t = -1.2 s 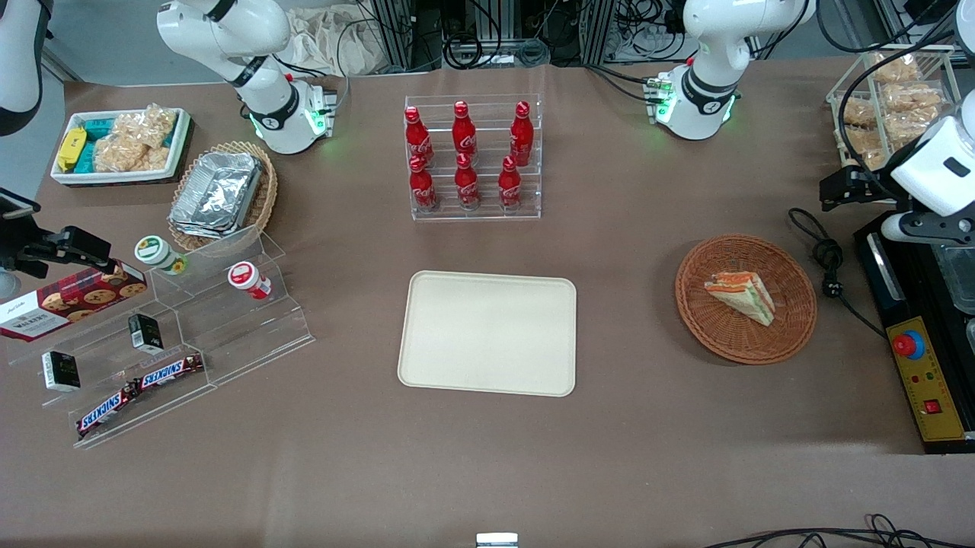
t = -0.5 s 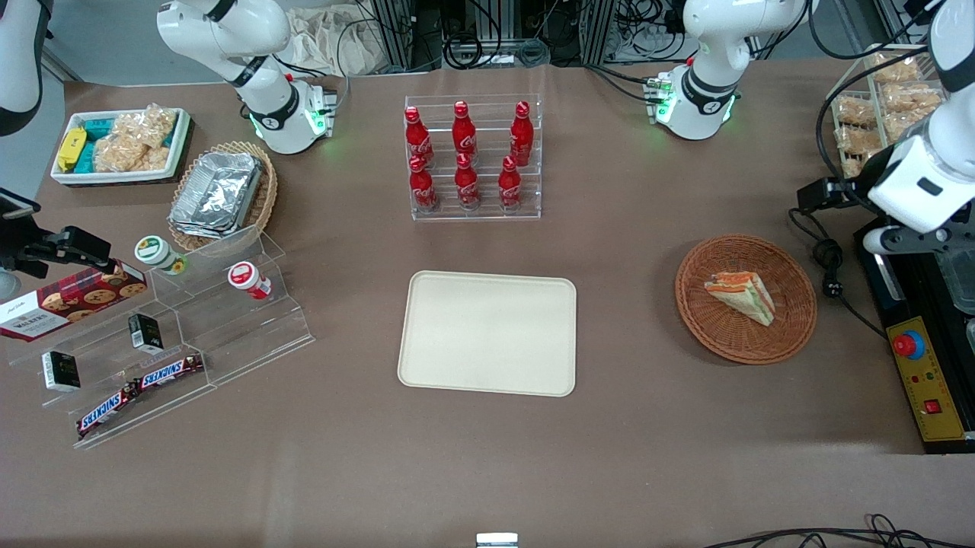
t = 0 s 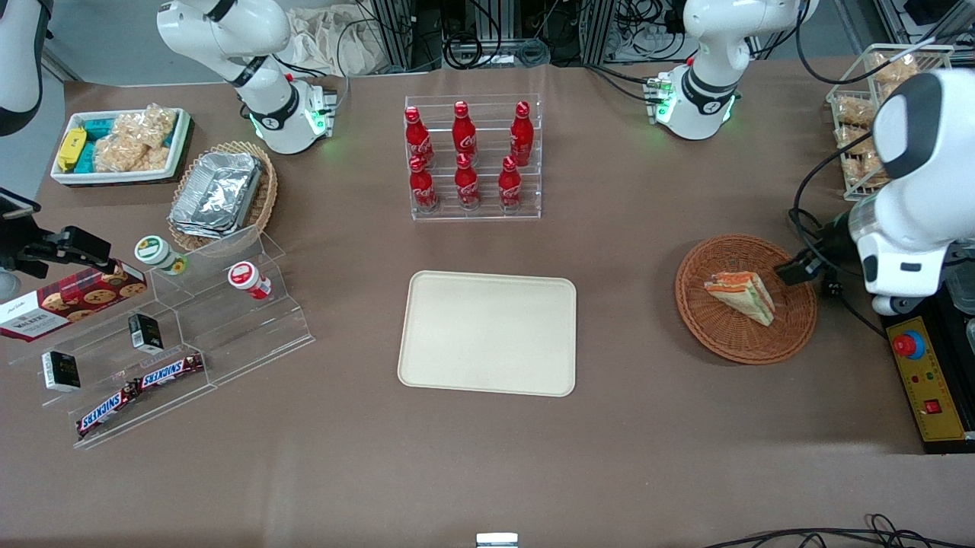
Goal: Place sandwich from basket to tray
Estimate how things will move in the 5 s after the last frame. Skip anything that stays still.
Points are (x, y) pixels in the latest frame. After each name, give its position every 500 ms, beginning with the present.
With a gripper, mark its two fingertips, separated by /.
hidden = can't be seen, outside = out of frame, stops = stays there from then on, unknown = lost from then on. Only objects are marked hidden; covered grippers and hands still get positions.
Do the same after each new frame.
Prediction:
wrapped triangular sandwich: (742, 295) (742, 295) (742, 295) (742, 295) (742, 295) (746, 297) (757, 301) (743, 300) (684, 289) hidden hidden
gripper: (787, 279)/(825, 245) (776, 329)/(782, 283) (750, 332)/(753, 290) (755, 328)/(758, 285) (750, 315)/(755, 274) (743, 306)/(748, 278) (762, 307)/(763, 296) (764, 301)/(766, 293) (671, 282)/(679, 276) (574, 309)/(581, 306) (557, 333)/(564, 330)

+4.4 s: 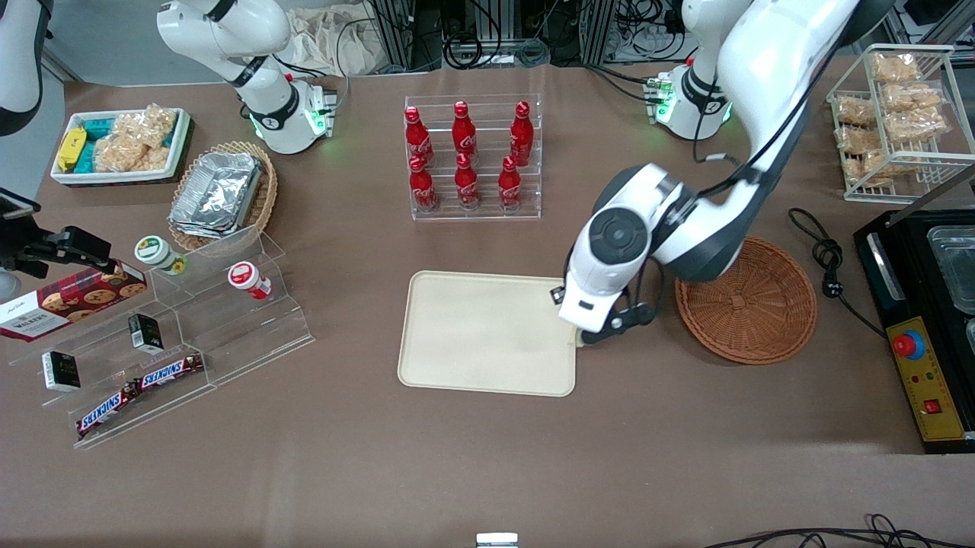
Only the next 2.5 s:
gripper: (579, 303)/(587, 300) (558, 331)/(566, 329) (545, 335)/(557, 331) (535, 343)/(575, 330) (609, 336)/(654, 312) (682, 298)/(733, 279)

